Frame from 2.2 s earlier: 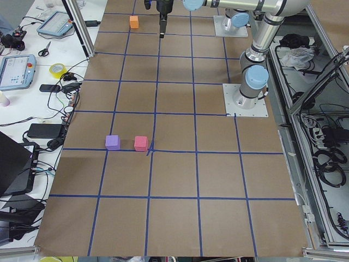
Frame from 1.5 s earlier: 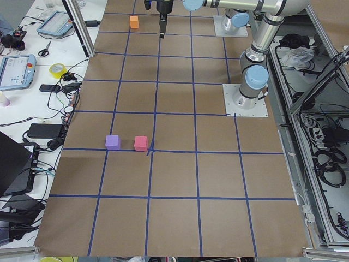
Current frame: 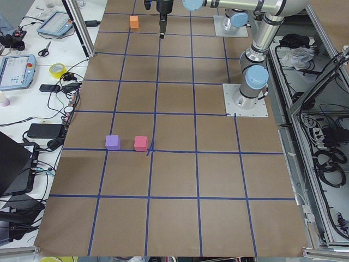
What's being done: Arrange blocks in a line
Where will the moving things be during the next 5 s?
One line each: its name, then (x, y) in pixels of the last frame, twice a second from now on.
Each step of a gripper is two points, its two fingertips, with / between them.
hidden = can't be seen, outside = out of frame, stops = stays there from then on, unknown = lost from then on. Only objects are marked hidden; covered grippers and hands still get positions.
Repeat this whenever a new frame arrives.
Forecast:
orange block: (134, 22) (134, 22) (134, 22) (134, 22) (134, 22) (134, 22) (134, 22) (132, 21) (133, 29) (135, 41) (138, 52)
robot's right gripper: outside outside (139, 9)/(139, 1) (135, 18)/(134, 10) (133, 22)/(132, 15) (133, 25)/(133, 18) (133, 26)/(133, 21) (130, 23)/(130, 19) (129, 33)/(130, 29) (133, 51)/(134, 46) (136, 57)/(138, 53)

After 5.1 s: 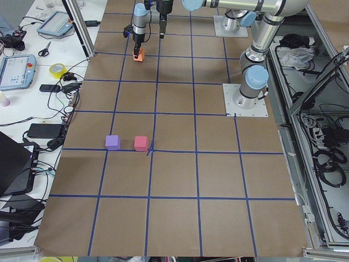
orange block: (139, 55) (139, 56) (139, 57) (139, 57) (139, 57) (139, 57) (139, 57) (139, 57) (136, 61) (127, 74) (121, 95)
robot's left gripper: (161, 39)/(161, 29) (160, 41)/(160, 30) (147, 49)/(148, 39) (136, 59)/(137, 49) (132, 59)/(133, 49) (134, 60)/(135, 51) (136, 60)/(138, 51) (137, 63)/(139, 56) (136, 61)/(137, 56) (126, 73)/(126, 67) (117, 103)/(117, 96)
robot's right gripper: (137, 58)/(138, 54) (137, 56)/(140, 49) (141, 31)/(143, 24) (150, 7)/(151, 0) (162, 0)/outside outside outside outside outside stops

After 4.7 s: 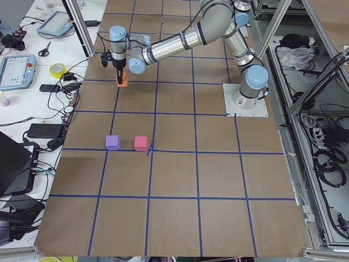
orange block: (122, 80) (121, 107) (121, 123) (122, 131) (123, 137) (124, 139) (125, 141) stops
robot's left gripper: (120, 86)/(120, 80) (117, 116)/(117, 109) (118, 132)/(118, 124) (118, 140)/(119, 131) (121, 142)/(121, 134) (122, 145)/(122, 136) (123, 148)/(124, 139) (123, 148)/(124, 140) (125, 147)/(127, 139) (122, 148)/(124, 140) (122, 149)/(125, 140)

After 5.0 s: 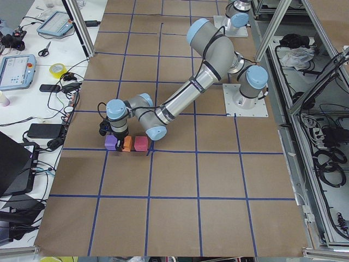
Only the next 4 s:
robot's left gripper: (122, 149)/(125, 140) (123, 149)/(127, 135) (126, 135)/(130, 120) (145, 109)/(149, 94) (152, 84)/(154, 71) (150, 54)/(149, 43) (152, 42)/(152, 32) (155, 40)/(154, 30) (156, 40)/(156, 30)

